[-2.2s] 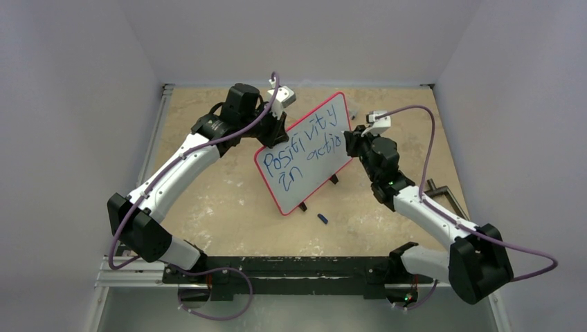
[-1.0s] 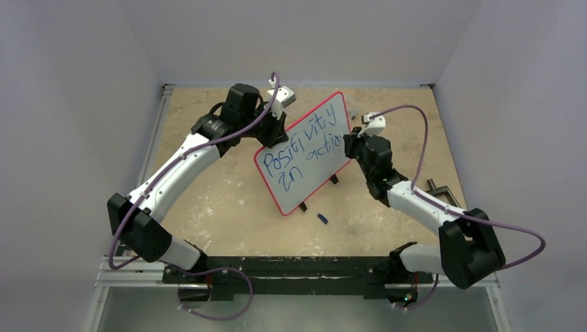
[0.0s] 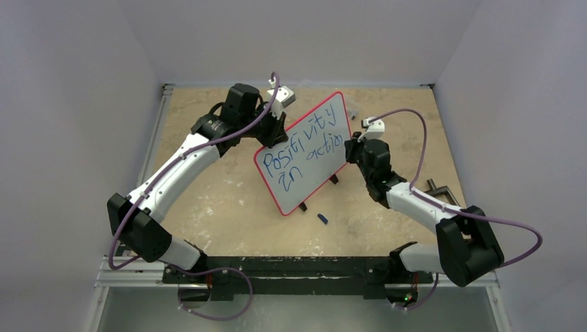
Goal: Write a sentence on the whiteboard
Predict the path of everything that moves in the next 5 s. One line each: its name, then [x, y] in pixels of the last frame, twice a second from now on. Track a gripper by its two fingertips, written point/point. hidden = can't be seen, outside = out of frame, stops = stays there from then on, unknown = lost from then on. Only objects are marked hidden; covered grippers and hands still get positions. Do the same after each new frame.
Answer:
white marker pen: [350, 145] [350, 141] [351, 136] [351, 131] [352, 130] [353, 136] [356, 140] [361, 142] [365, 145] [370, 147] [371, 148]
robot's left gripper: [286, 136]/[287, 138] [286, 136]/[287, 138] [286, 137]/[287, 138] [285, 136]/[286, 138] [285, 136]/[286, 138] [285, 136]/[286, 138] [285, 136]/[287, 138] [285, 136]/[287, 137] [284, 137]/[285, 138] [280, 137]/[281, 138] [267, 138]/[271, 141]
robot's right gripper: [346, 141]/[349, 141] [346, 138]/[348, 138] [346, 131]/[348, 131] [347, 127]/[349, 127] [349, 126]/[352, 126] [349, 135]/[352, 135] [350, 139]/[352, 139] [360, 135]/[362, 135] [366, 139]/[369, 139] [367, 143]/[369, 143] [367, 144]/[369, 145]

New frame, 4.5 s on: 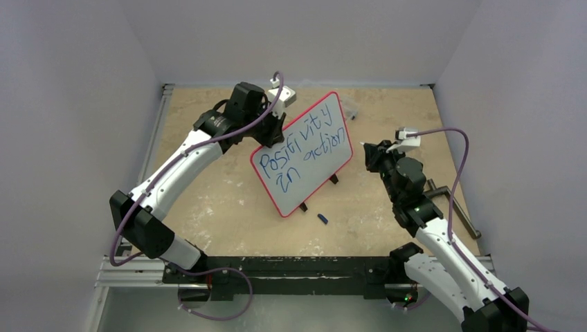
red-framed whiteboard: [304, 154] [296, 159] stops
white marker pen: [371, 148] [371, 148] [371, 148] [371, 149] [372, 150] [375, 152] [381, 149] [386, 143] stops
robot's left gripper: [279, 137]/[280, 138] [263, 140]/[269, 143] [253, 145]/[260, 149] [250, 146]/[259, 153] [251, 143]/[263, 153] [278, 170]/[283, 188] [309, 203]/[304, 221] [323, 211]/[317, 225] [329, 211]/[323, 224] stops
robot's right gripper: [367, 144]/[369, 144] [367, 144]/[369, 145] [366, 145]/[369, 145] [366, 145]/[368, 145] [366, 145]/[368, 146] [370, 148]/[373, 148] [378, 145]/[380, 145] [383, 139]/[386, 139] [387, 136]/[390, 136] stops

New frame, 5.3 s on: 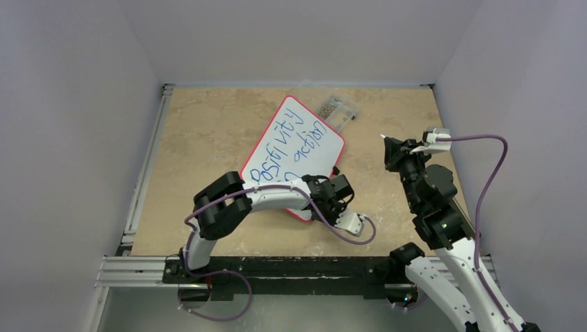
white marker pen: [391, 142] [393, 140] [382, 139] [370, 137] [360, 137] [352, 138] [345, 120] [338, 108] [335, 103] [335, 100] [336, 96]
blue marker cap: hidden hidden hidden hidden [310, 127] [303, 116] [307, 97] [312, 83] [313, 77] stops
robot's left gripper: [328, 217]/[327, 219] [337, 219]/[337, 220] [349, 181]/[349, 182] [327, 143]/[328, 144] [308, 122]/[309, 122] [301, 113]/[301, 113] [307, 94]/[308, 95] [310, 78]/[310, 79] [310, 74]/[311, 75] [311, 70]/[311, 71] [311, 69]/[311, 70]
robot's right gripper: [388, 137]/[390, 137] [391, 135]/[394, 135] [397, 125]/[400, 125] [377, 123]/[379, 123] [353, 134]/[354, 134] [348, 133]/[347, 134] [342, 115]/[340, 115] [338, 102]/[335, 103] [334, 98]/[331, 98] [335, 95]/[332, 95] [337, 92]/[334, 93]

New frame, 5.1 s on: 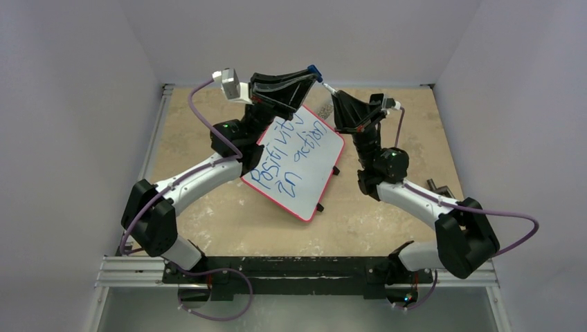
white marker pen: [337, 94] [337, 94] [337, 94] [336, 94] [335, 93] [335, 93] [336, 92] [335, 88] [333, 73] [327, 60] [319, 62]
blue marker cap: [316, 73] [317, 72] [316, 72] [316, 72] [316, 73] [316, 73] [317, 72] [320, 71] [320, 57] [312, 46] [301, 50]
robot's left gripper: [313, 70]/[313, 71] [315, 69]/[316, 70] [313, 68]/[313, 69] [314, 70]/[314, 71] [314, 70]/[314, 71] [314, 69]/[314, 70] [314, 69]/[314, 70] [318, 69]/[319, 70] [322, 53]/[322, 55] [315, 47]/[316, 48] [305, 46]/[306, 47]
robot's right gripper: [338, 91]/[335, 92] [338, 91]/[335, 91] [338, 91]/[335, 91] [337, 91]/[334, 91] [336, 89]/[333, 89] [336, 89]/[333, 89] [337, 89]/[334, 89] [336, 85]/[333, 86] [336, 68]/[332, 68] [324, 56]/[321, 56] [314, 53]/[312, 53]

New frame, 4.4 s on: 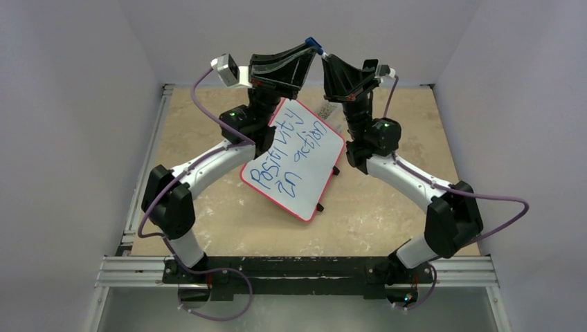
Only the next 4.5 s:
white marker pen: [327, 60] [320, 62] [313, 65] [322, 80] [358, 108] [363, 147] [354, 181] [350, 194] stops
blue marker cap: [314, 45] [303, 49] [292, 55] [303, 72] [341, 99] [351, 146] [345, 188] [346, 206] stops
robot's left gripper: [316, 46]/[317, 48] [306, 46]/[306, 47] [314, 64]/[316, 73] [310, 97]/[317, 117] [277, 112]/[294, 130] [222, 133]/[250, 145] [216, 148]/[244, 161] [217, 152]/[244, 166] stops
robot's right gripper: [327, 57]/[324, 57] [315, 52]/[313, 53] [309, 62]/[307, 62] [318, 68]/[317, 68] [356, 94]/[357, 94] [357, 150]/[359, 151] [350, 186]/[353, 186] [348, 203]/[351, 203] [343, 194]/[368, 199] [340, 155]/[369, 159]

